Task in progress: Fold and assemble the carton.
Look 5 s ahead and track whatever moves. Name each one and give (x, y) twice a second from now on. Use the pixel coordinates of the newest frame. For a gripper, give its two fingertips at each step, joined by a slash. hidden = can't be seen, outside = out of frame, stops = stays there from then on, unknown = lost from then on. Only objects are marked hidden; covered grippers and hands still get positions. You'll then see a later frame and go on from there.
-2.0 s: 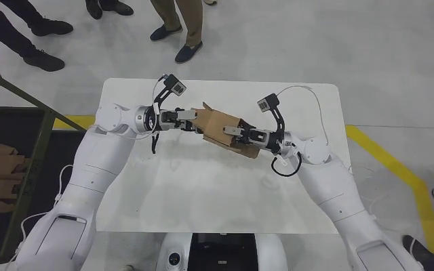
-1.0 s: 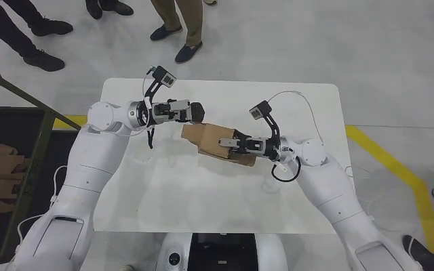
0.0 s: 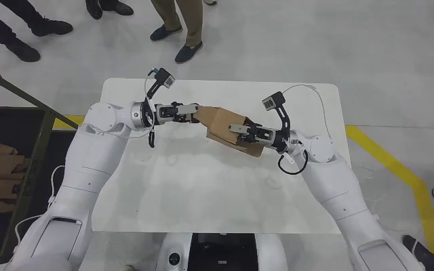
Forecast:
robot's left gripper: (202, 113)/(196, 109) (197, 114)/(202, 110) (201, 118)/(206, 114) (199, 117)/(203, 114) (199, 116)/(203, 113) (199, 118)/(204, 114) (201, 121)/(205, 118) (201, 122)/(205, 118) (203, 121)/(208, 119) (194, 111)/(195, 109) (199, 118)/(205, 120)

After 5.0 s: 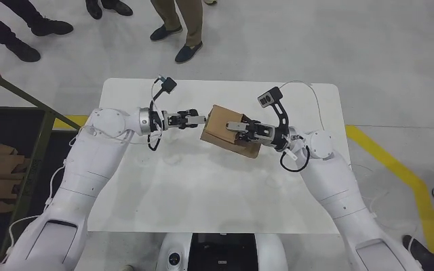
robot's left gripper: (199, 118)/(205, 120) (205, 123)/(213, 125) (194, 116)/(200, 119) (186, 98)/(186, 121) (187, 100)/(187, 123) (200, 110)/(203, 148) (211, 116)/(215, 159) (210, 117)/(210, 163) (208, 115)/(207, 161) (212, 116)/(214, 162) (214, 119)/(216, 163)

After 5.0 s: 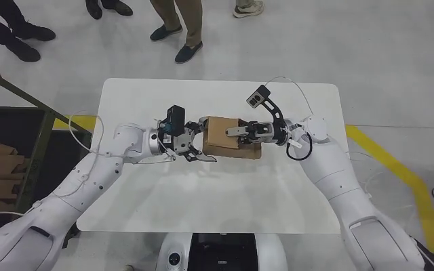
brown cardboard carton: (227, 137) (228, 138) (228, 137) (227, 134) (224, 132) (224, 131) (228, 133) (228, 135) (224, 134) (220, 135) (216, 138)
robot's left gripper: (214, 119)/(216, 163) (217, 124)/(219, 157) (217, 122)/(219, 157) (215, 121)/(217, 150) (211, 121)/(214, 145) (210, 119)/(213, 144) (216, 122)/(218, 147) (217, 120)/(219, 148) (211, 111)/(213, 158) stops
robot's right gripper: (226, 133)/(226, 133) (226, 134)/(226, 134) (230, 129)/(225, 133) (234, 127)/(224, 135) (243, 121)/(232, 128) (237, 125)/(236, 126) (224, 132)/(224, 132) (217, 134)/(217, 135) (214, 134)/(214, 134) (210, 135)/(210, 135) (203, 139)/(202, 139)

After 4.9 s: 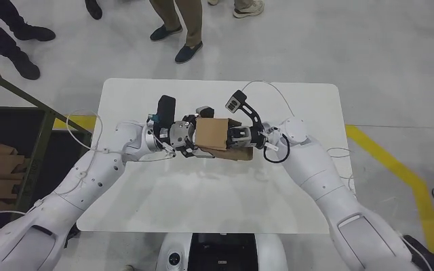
brown cardboard carton: (216, 138) (216, 138) (218, 133) (226, 131) (223, 137) (223, 138) (221, 137) (220, 137) (218, 137) (223, 132) (221, 133)
robot's left gripper: (213, 110)/(214, 158) (214, 110)/(214, 159) (209, 107)/(210, 154) (193, 99)/(198, 143) (195, 96)/(204, 137) (198, 99)/(207, 139) (194, 101)/(201, 145) (204, 107)/(209, 156) (208, 110)/(212, 158) (195, 104)/(202, 151) (209, 113)/(213, 160)
robot's right gripper: (203, 139)/(203, 139) (202, 138)/(202, 138) (208, 132)/(208, 132) (217, 129)/(217, 130) (213, 134)/(213, 135) (211, 136)/(211, 136) (219, 128)/(218, 128) (210, 134)/(210, 135) (207, 135)/(206, 135) (214, 128)/(214, 128) (213, 129)/(212, 129)

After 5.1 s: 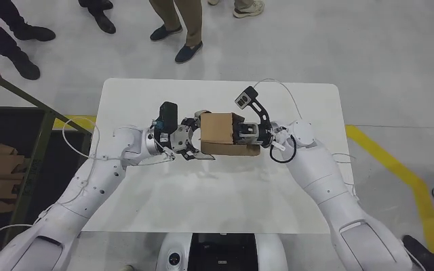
brown cardboard carton: (220, 134) (218, 135) (216, 135) (217, 132) (218, 130) (216, 132) (215, 133) (216, 131) (215, 129) (214, 128) (210, 126)
robot's left gripper: (211, 113)/(214, 160) (215, 111)/(218, 160) (215, 110)/(217, 159) (208, 107)/(212, 154) (194, 101)/(200, 148) (206, 105)/(210, 154) (208, 107)/(212, 148) (208, 108)/(212, 146) (205, 108)/(210, 141) (205, 109)/(209, 137) (197, 106)/(202, 133)
robot's right gripper: (211, 131)/(210, 131) (205, 133)/(205, 133) (199, 135)/(199, 135) (206, 128)/(206, 128) (213, 122)/(213, 123) (206, 129)/(206, 129) (203, 132)/(203, 132) (206, 128)/(206, 128) (207, 127)/(207, 127) (213, 121)/(213, 121) (234, 109)/(233, 109)

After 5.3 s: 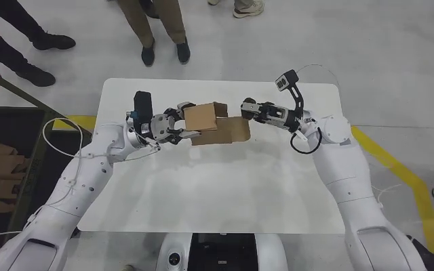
brown cardboard carton: (207, 124) (209, 126) (210, 126) (206, 123) (207, 125) (207, 126) (208, 127) (210, 129) (211, 131) stops
robot's left gripper: (196, 106)/(201, 133) (201, 110)/(205, 137) (199, 108)/(204, 136) (193, 104)/(199, 131) (197, 108)/(203, 137) (198, 109)/(203, 138) (195, 108)/(201, 137) (199, 112)/(204, 140) (203, 115)/(207, 143) stops
robot's right gripper: (241, 106)/(241, 106) (221, 118)/(221, 118) (227, 112)/(227, 112) (234, 132)/(234, 132) (222, 132)/(222, 132) (233, 120)/(233, 120) (252, 122)/(253, 122) (236, 129)/(236, 129) (232, 129)/(232, 130) (231, 129)/(231, 130) (229, 131)/(230, 132)

